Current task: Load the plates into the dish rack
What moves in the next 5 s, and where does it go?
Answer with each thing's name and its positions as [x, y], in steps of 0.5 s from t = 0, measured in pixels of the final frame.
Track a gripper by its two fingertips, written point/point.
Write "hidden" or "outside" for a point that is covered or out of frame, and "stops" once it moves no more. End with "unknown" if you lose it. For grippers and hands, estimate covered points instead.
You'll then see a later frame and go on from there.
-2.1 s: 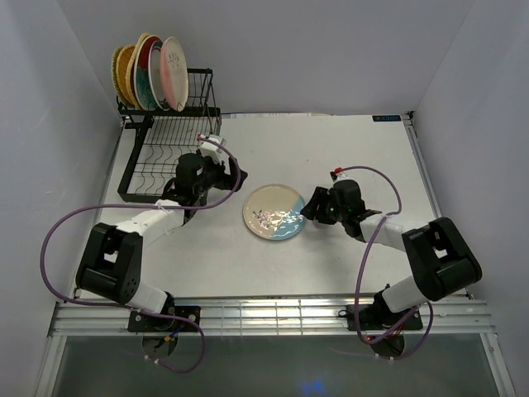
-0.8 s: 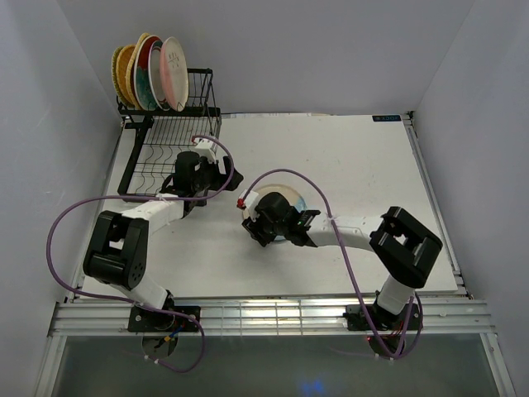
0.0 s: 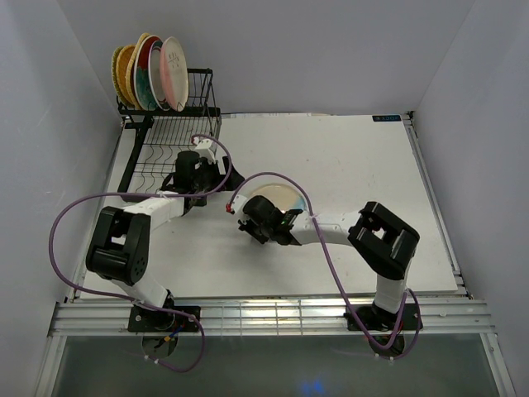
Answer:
cream and blue plate: [275, 211] [279, 211] [283, 210] [284, 210] [283, 211] [283, 212] [282, 210] [281, 208] [271, 198] [260, 182] [242, 141]
robot's left gripper: [224, 178]/[244, 179] [234, 185]/[250, 179] [247, 203]/[261, 194] [254, 209]/[263, 200] [261, 211]/[267, 206] [262, 212]/[267, 207] [264, 211]/[267, 209] [262, 207]/[264, 206] [252, 195]/[255, 195] [243, 178]/[246, 180] [227, 129]/[231, 130]
robot's right gripper: [254, 231]/[255, 230] [261, 229]/[262, 228] [264, 223]/[265, 223] [264, 223]/[264, 223] [263, 223]/[263, 222] [262, 224]/[262, 224] [261, 226]/[261, 226] [252, 227]/[260, 217] [274, 211]/[286, 203] [303, 198]/[317, 195] [305, 197]/[320, 195]

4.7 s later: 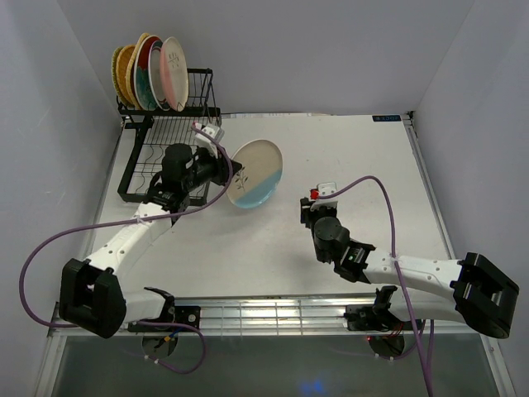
cream and blue plate: [255, 174] [232, 114] [205, 79] [179, 67] [169, 63] [176, 67] [177, 65] [180, 65] [182, 65] [185, 68] [188, 71]
robot's left gripper: [238, 162]/[241, 164] [213, 103]/[218, 105] [187, 69]/[192, 71] [142, 56]/[147, 57] [149, 49]/[155, 50] [160, 56]/[165, 56] [162, 55]/[167, 55] [166, 54]/[170, 54] [168, 52]/[172, 52] [171, 50]/[176, 51] [172, 53]/[177, 53]

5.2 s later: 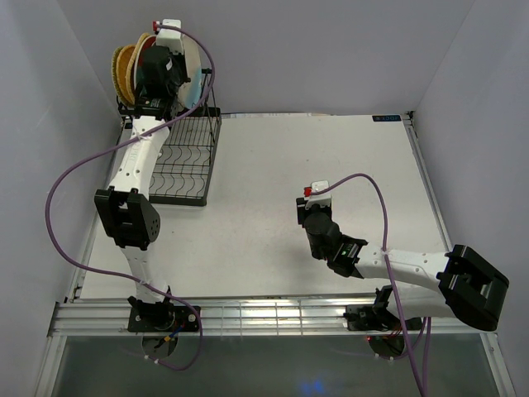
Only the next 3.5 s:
robot's left gripper: [174, 58]/[179, 59] [174, 61]/[179, 61] [178, 64]/[182, 65] [172, 59]/[188, 60] [163, 61]/[191, 61] [185, 124]/[210, 126] [185, 168]/[210, 174] [181, 175]/[207, 181]
robot's right gripper: [303, 200]/[316, 198] [303, 200]/[316, 198] [303, 200]/[316, 198] [303, 200]/[316, 198] [302, 201]/[315, 199] [292, 203]/[318, 197] [289, 205]/[315, 195] [287, 205]/[314, 195]

